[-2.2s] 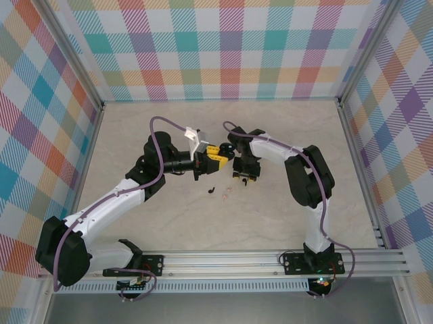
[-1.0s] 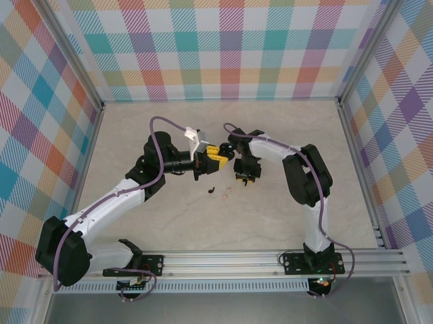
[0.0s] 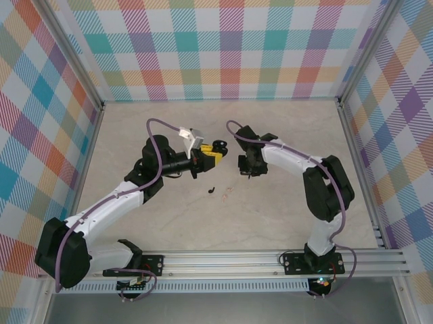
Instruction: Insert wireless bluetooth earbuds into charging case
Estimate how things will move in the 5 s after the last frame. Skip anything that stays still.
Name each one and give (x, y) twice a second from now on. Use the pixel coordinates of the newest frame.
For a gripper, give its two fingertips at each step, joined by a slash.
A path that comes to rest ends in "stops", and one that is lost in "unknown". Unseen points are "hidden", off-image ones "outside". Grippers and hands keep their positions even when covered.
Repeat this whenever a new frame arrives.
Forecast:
black charging case: (220, 148) (220, 151) (222, 153) (227, 153) (229, 153) stops
robot's left gripper: (218, 150)/(220, 153) (218, 153)/(220, 155) (222, 155)/(224, 157) (228, 156)/(230, 158) (229, 155)/(231, 157) (231, 153)/(233, 155) stops
robot's right gripper: (248, 170)/(253, 170) (249, 155)/(254, 156) (247, 147)/(252, 147) (240, 144)/(245, 143) (236, 139)/(242, 138) (234, 138)/(239, 137) stops

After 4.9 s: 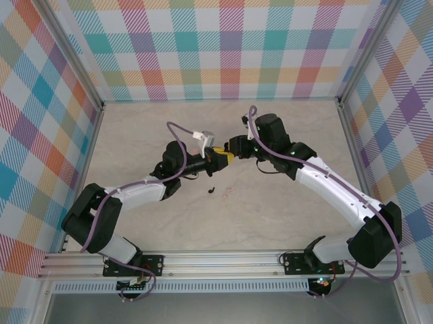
black charging case: (230, 150) (230, 149) (230, 149) (229, 148) (228, 149) (219, 150) (207, 157) (204, 160) stops
black earbud: hidden hidden hidden hidden (229, 147) (221, 148) (209, 155) (206, 158) stops
robot's left gripper: (231, 152)/(233, 154) (232, 151)/(234, 153) (231, 150)/(233, 152) (230, 150)/(232, 152) (228, 151)/(230, 153) (218, 153)/(220, 156) (205, 160)/(208, 164) (202, 163)/(205, 166) stops
robot's right gripper: (232, 141)/(237, 140) (232, 141)/(237, 140) (230, 142)/(238, 141) (232, 142)/(242, 141) (237, 141)/(250, 140) (248, 157)/(261, 156) (225, 182)/(234, 181) (209, 188)/(214, 186) (210, 192)/(214, 191) (207, 190)/(211, 190) (202, 181)/(207, 180)

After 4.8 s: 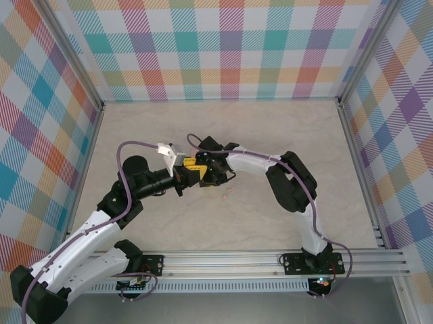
robot's right gripper: (204, 183)/(208, 183) (203, 180)/(210, 178) (201, 178)/(209, 174) (203, 180)/(210, 176) (209, 176)/(214, 174) (211, 175)/(218, 172) (213, 177)/(219, 175) stops

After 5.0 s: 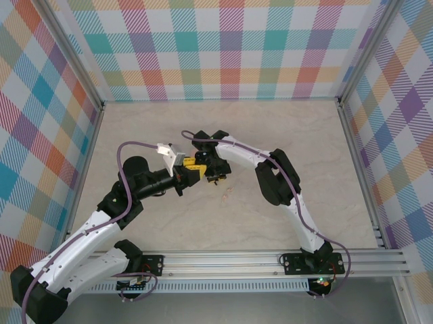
black charging case: (203, 160) (203, 161) (200, 159) (199, 157) (205, 156) (213, 156) (216, 154) (218, 153) stops
black earbud: (205, 158) (205, 159) (202, 157) (200, 154) (207, 153) (215, 153) hidden hidden hidden hidden hidden
robot's left gripper: (201, 162)/(204, 165) (202, 163)/(204, 167) (198, 161)/(202, 164) (198, 159)/(201, 161) (205, 159)/(208, 161) (214, 158)/(217, 160) (218, 155)/(220, 157) stops
robot's right gripper: (215, 178)/(220, 177) (222, 175)/(226, 174) (227, 164)/(231, 164) (230, 152)/(234, 152) (231, 139)/(236, 139) (227, 137)/(232, 136) (221, 141)/(226, 140) stops

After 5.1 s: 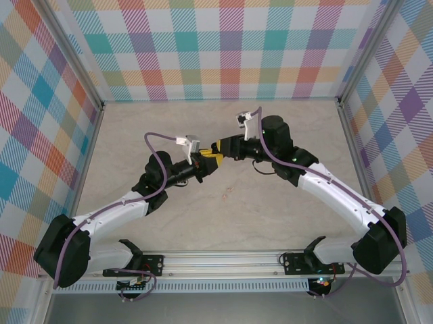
black charging case: (218, 151) (218, 151) (217, 151) (217, 151) (213, 153) (210, 153) stops
black earbud: hidden hidden hidden (220, 146) (227, 144) hidden hidden hidden hidden (247, 182) (247, 182)
robot's left gripper: (219, 152)/(221, 154) (219, 152)/(221, 154) (218, 152)/(221, 155) (218, 153)/(220, 155) (212, 156)/(215, 158) (208, 156)/(211, 158) stops
robot's right gripper: (219, 140)/(224, 139) (218, 141)/(223, 139) (221, 142)/(225, 141) (223, 142)/(224, 142) (239, 143)/(240, 143) (250, 167)/(250, 167) (248, 173)/(250, 174) (248, 181)/(253, 181) (247, 181)/(253, 181) (245, 174)/(252, 174) (245, 176)/(253, 176)

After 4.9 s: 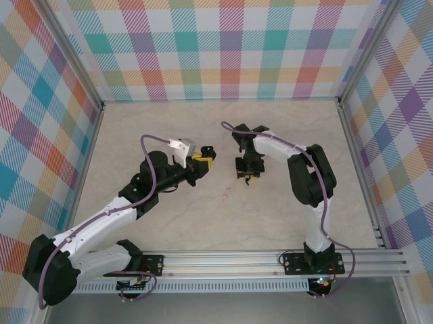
black charging case: (208, 153) (208, 153) (208, 153) (208, 153) (208, 154) (211, 156) (214, 157) (221, 159) (223, 157) (222, 153) (222, 152)
black earbud: (210, 151) (210, 151) (210, 151) (210, 151) (210, 151) (213, 152) (216, 154) (223, 155) (226, 154) (224, 151) (223, 149)
black earbud: (247, 182) (247, 182) (247, 182) (248, 182) (249, 176) (243, 165) (237, 151) (232, 143) (224, 146) stops
robot's left gripper: (207, 156)/(210, 158) (207, 156)/(210, 158) (207, 156)/(210, 158) (207, 156)/(210, 158) (207, 156)/(210, 158) (210, 158)/(213, 160) (214, 160)/(217, 161) (221, 161)/(224, 163) (224, 159)/(227, 162) (223, 156)/(225, 158) (222, 154)/(225, 157)
robot's right gripper: (245, 176)/(252, 175) (246, 178)/(254, 177) (246, 178)/(253, 177) (248, 177)/(252, 177) (250, 173)/(254, 174) (244, 159)/(248, 160) (239, 144)/(242, 145) (233, 135)/(237, 136) (224, 138)/(227, 138) stops

